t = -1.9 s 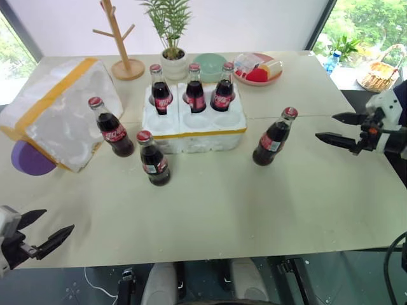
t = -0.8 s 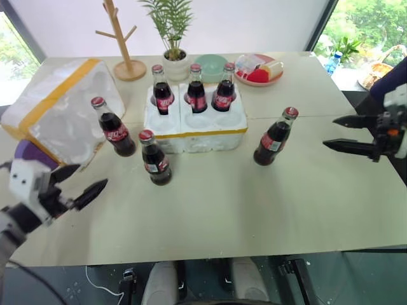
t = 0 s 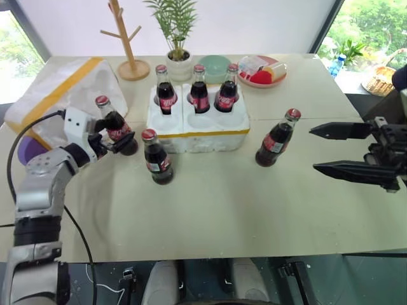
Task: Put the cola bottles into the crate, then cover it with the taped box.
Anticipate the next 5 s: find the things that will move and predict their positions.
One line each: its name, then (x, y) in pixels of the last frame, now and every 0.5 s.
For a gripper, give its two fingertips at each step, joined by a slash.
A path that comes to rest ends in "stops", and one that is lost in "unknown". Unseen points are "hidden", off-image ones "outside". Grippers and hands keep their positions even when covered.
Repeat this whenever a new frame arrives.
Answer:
glass cola bottle: (114, 130) (118, 132) (125, 79) (190, 75) (199, 104) (203, 115) stops
glass cola bottle: (157, 159) (157, 159) (157, 159) (157, 159) (157, 159) (157, 159) (157, 159) (157, 159) (163, 158) (153, 125) (158, 91)
left gripper: (113, 119)/(135, 132) (120, 125)/(138, 135) (138, 78)/(152, 91) (200, 76)/(211, 88) (208, 93)/(216, 112) (183, 75)/(193, 98) (150, 89)/(161, 114) (152, 142)/(161, 170) (174, 147)/(181, 170) (165, 116)/(174, 133) (169, 81)/(178, 95)
right gripper: (309, 132)/(312, 166) (305, 129)/(309, 163) (305, 128)/(305, 161) (314, 133)/(306, 164) (314, 135)/(305, 165) (306, 135)/(297, 164) (295, 134)/(288, 163) (286, 136)/(284, 167) (287, 133)/(284, 166) (289, 132)/(285, 164) (288, 130)/(284, 161)

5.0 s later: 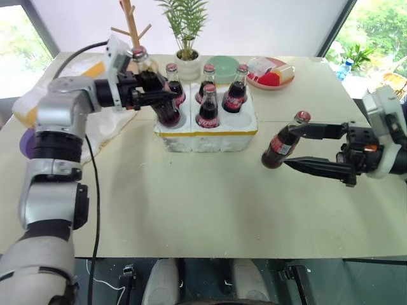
glass cola bottle: (158, 91) (167, 115) stops
glass cola bottle: (277, 140) (277, 140) (277, 140) (277, 140) (279, 135) (278, 107) (238, 92) (230, 113) stops
left gripper: (169, 81)/(178, 95) (179, 106)/(186, 121) (150, 74)/(158, 99) (154, 128)/(157, 157) (160, 126)/(164, 156) (156, 120)/(163, 149) (149, 118)/(159, 145) (139, 120)/(151, 147) (25, 139)/(51, 163) (7, 141)/(29, 157) (33, 138)/(46, 153)
right gripper: (288, 130)/(284, 161) (289, 136)/(283, 165) (310, 140)/(294, 161) (295, 141)/(274, 152) (280, 130)/(263, 141) (267, 107)/(253, 118) (226, 93)/(214, 106) (225, 100)/(213, 119) (277, 91)/(262, 116) (267, 83)/(266, 119) (266, 91)/(265, 127)

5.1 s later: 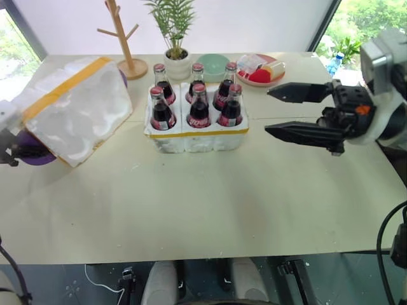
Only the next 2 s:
white foam box with yellow tape: (72, 109) (84, 50) (159, 43) (192, 54) (199, 83)
left gripper: (40, 137)/(52, 152) (50, 86)/(56, 97) (98, 64)/(106, 75) (125, 51)/(128, 67) (133, 68)/(135, 96)
right gripper: (266, 93)/(264, 128) (280, 97)/(273, 127) (285, 104)/(276, 129) (285, 105)/(275, 128) (284, 108)/(273, 131)

